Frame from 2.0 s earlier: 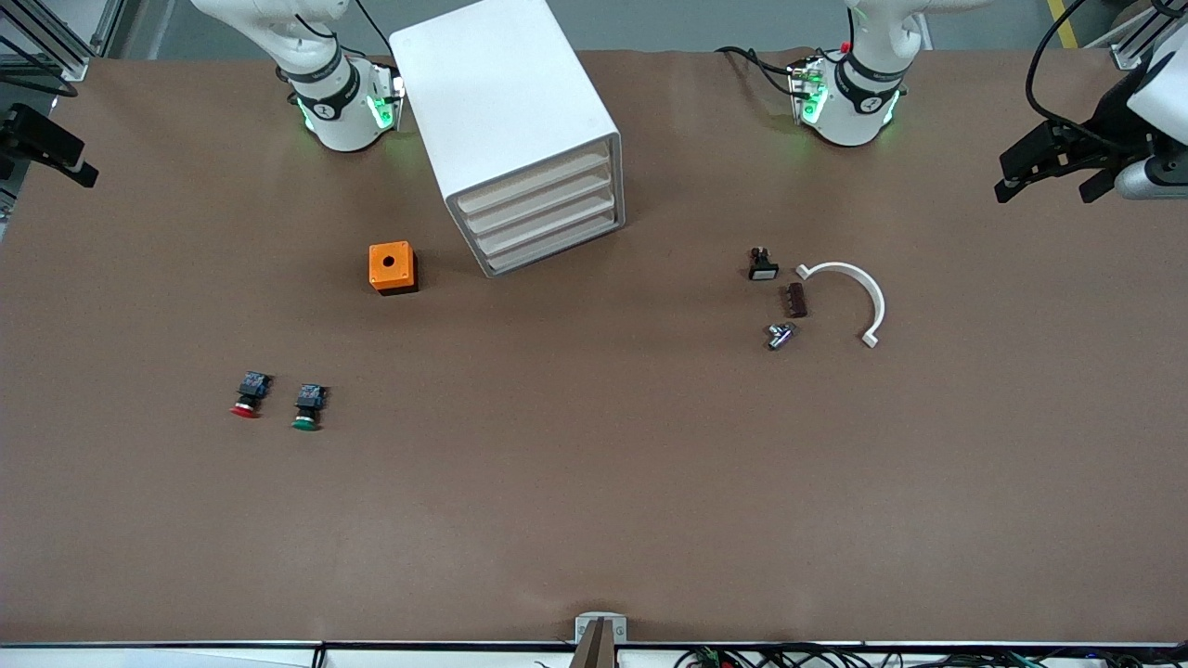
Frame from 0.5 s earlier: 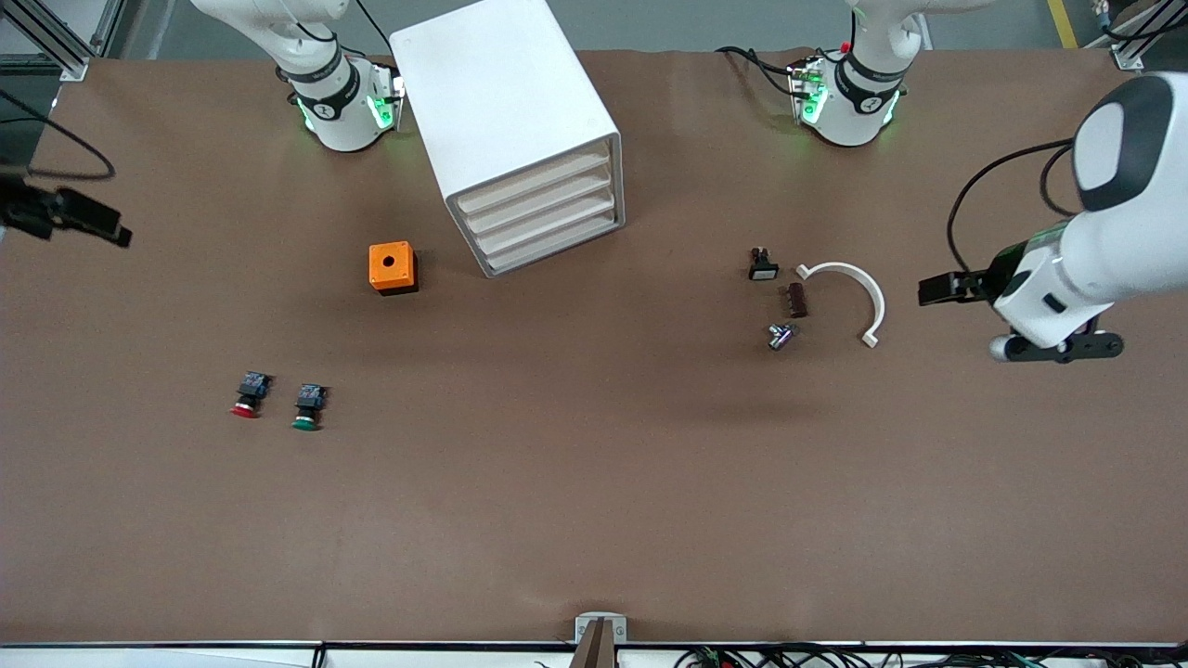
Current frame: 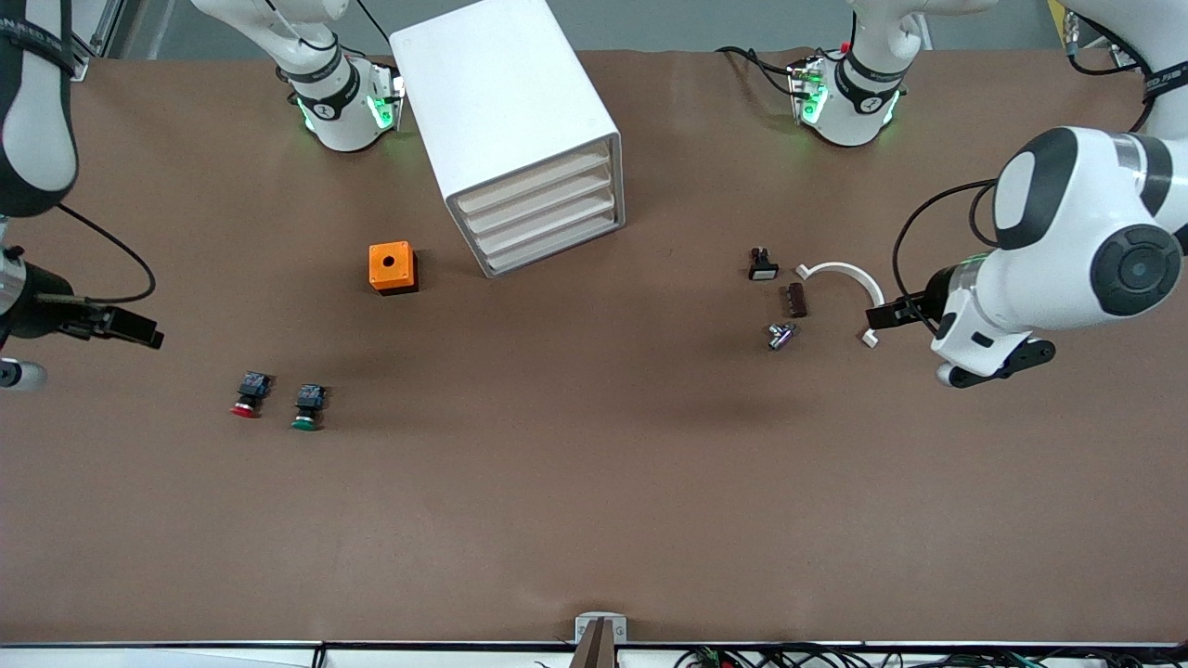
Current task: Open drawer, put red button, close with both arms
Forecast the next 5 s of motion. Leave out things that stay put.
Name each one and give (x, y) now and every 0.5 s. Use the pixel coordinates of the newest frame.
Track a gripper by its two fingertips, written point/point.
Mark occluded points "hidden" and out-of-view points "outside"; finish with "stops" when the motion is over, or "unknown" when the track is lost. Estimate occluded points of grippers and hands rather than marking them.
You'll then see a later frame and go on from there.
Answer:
robot's left gripper: (875, 315)/(934, 297) (818, 299)/(864, 260) (753, 307)/(779, 253) (696, 311)/(703, 259) (657, 290)/(657, 251) (626, 255)/(624, 220) (609, 226)/(607, 206) (597, 200)/(596, 181) (589, 185)/(588, 168) (587, 176)/(586, 169) (587, 174)/(587, 171)
robot's right gripper: (93, 332)/(158, 340) (144, 388)/(196, 399) (188, 410)/(235, 421) (219, 394)/(263, 403) (226, 385)/(269, 396) (227, 383)/(270, 394) (238, 381)/(270, 389) stops

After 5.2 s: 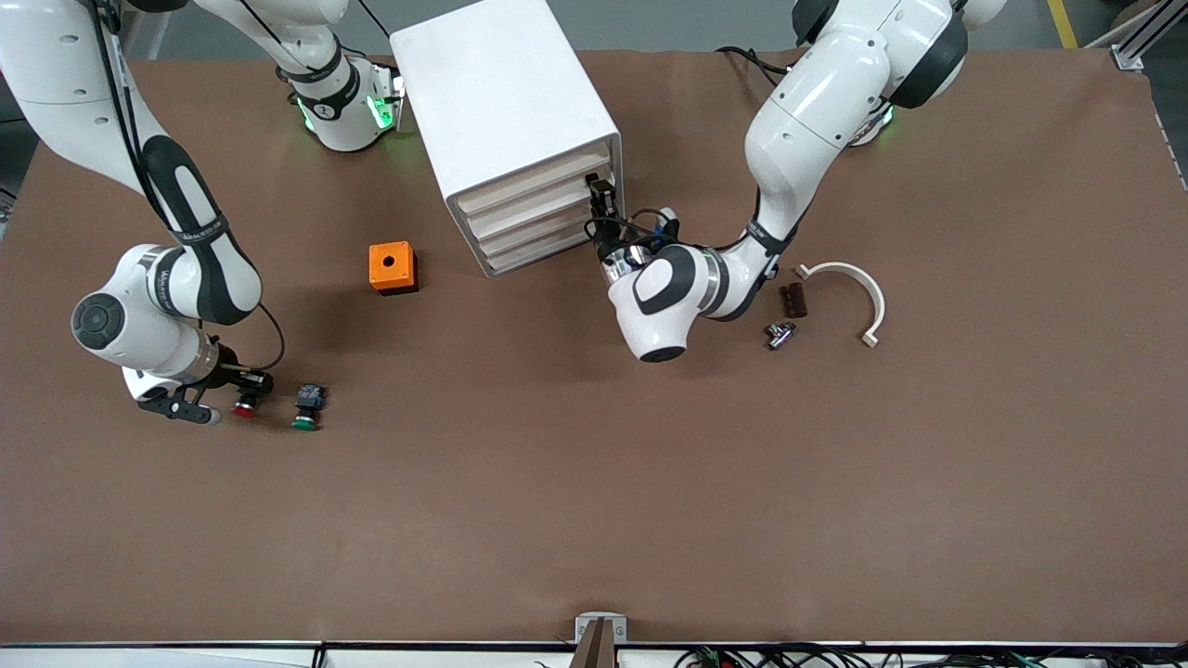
red push button: (251, 393) (249, 393) (280, 384) (314, 372) (438, 286) (545, 211) (576, 187) (580, 205) (582, 220) (586, 233) (584, 238)
white cabinet drawer: (520, 152) (535, 184) (541, 198) (548, 212) stops
robot's left gripper: (589, 178)/(589, 175) (608, 212)/(608, 208) (621, 233)/(621, 229) (624, 251)/(626, 229) (633, 284)/(646, 245) (645, 309)/(672, 264) (660, 333)/(697, 292) (645, 364)/(684, 327) (628, 366)/(671, 334) (608, 349)/(654, 322) (590, 348)/(638, 325)
robot's right gripper: (247, 382)/(266, 386) (245, 383)/(264, 387) (232, 384)/(251, 390) (321, 348)/(341, 360) (453, 277)/(473, 292) (561, 186)/(579, 202) (580, 177)/(596, 193) (586, 199)/(601, 214) (589, 210)/(603, 226) (592, 221)/(606, 237) (586, 227)/(601, 242)

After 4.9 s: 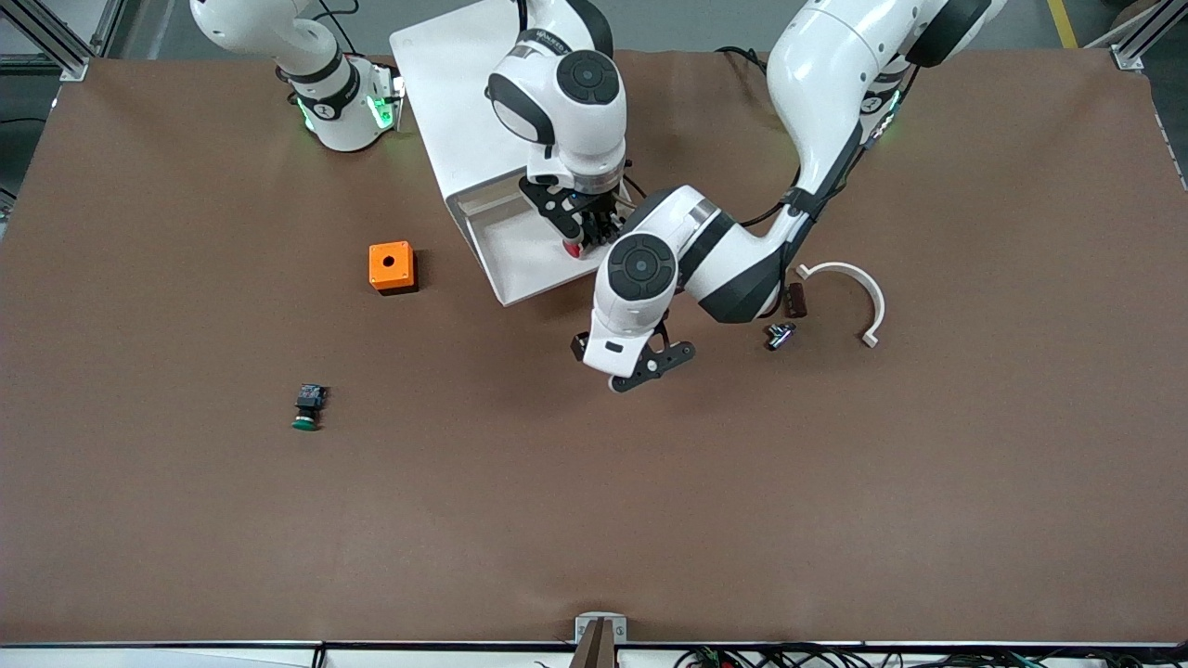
red push button: (585, 238) (583, 241) (582, 243) (582, 243) (581, 243) (581, 243) (580, 243) (570, 227) hidden (551, 184) (551, 184)
white cabinet drawer: (548, 212) (548, 212) (548, 212) (548, 212) (548, 212) (548, 212) (548, 212) (540, 195) (523, 160) (518, 150) (518, 150)
robot's left gripper: (593, 351)/(640, 327) (589, 340)/(636, 317) (589, 335)/(635, 312) (592, 335)/(638, 312) (591, 334)/(637, 311) (589, 332)/(635, 309) (579, 319)/(625, 297) (561, 285)/(607, 264) (539, 237)/(584, 216) (532, 220)/(577, 199) (537, 226)/(579, 202)
robot's right gripper: (589, 224)/(604, 239) (583, 231)/(599, 245) (584, 230)/(598, 245) (579, 217)/(609, 250) (567, 207)/(606, 242) (519, 206)/(579, 221) (398, 253)/(467, 258) (205, 319)/(277, 314) (131, 309)/(202, 309) (96, 302)/(167, 301) (101, 300)/(172, 298)

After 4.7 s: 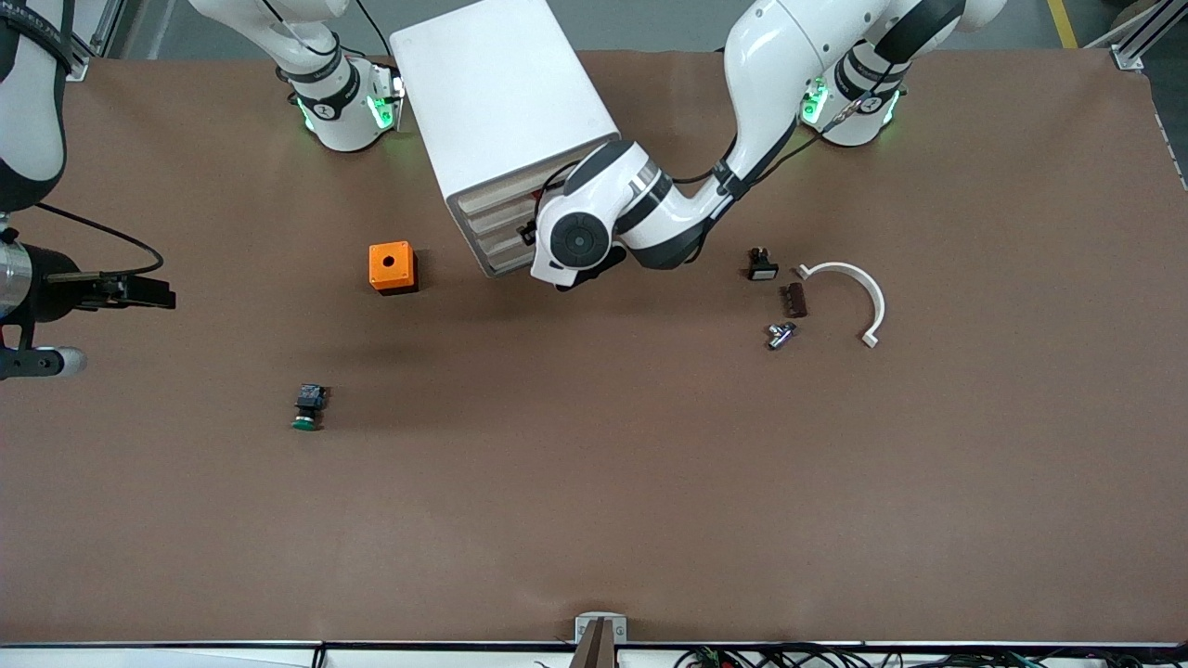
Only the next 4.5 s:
robot's left gripper: (535, 223)/(578, 199) (533, 243)/(577, 218) (571, 307)/(616, 276) (733, 376)/(779, 338) (890, 337)/(950, 316) (949, 302)/(1017, 292) (997, 286)/(1067, 281) (1014, 289)/(1087, 284) (1031, 259)/(1112, 255) (1028, 255)/(1107, 251)
robot's right gripper: (100, 303)/(171, 301) (97, 295)/(168, 293) (56, 256)/(131, 257) (67, 238)/(139, 239) (59, 229)/(133, 230) (45, 215)/(119, 216) (26, 192)/(100, 198) (25, 182)/(100, 187) (29, 179)/(105, 183) (36, 172)/(111, 176)

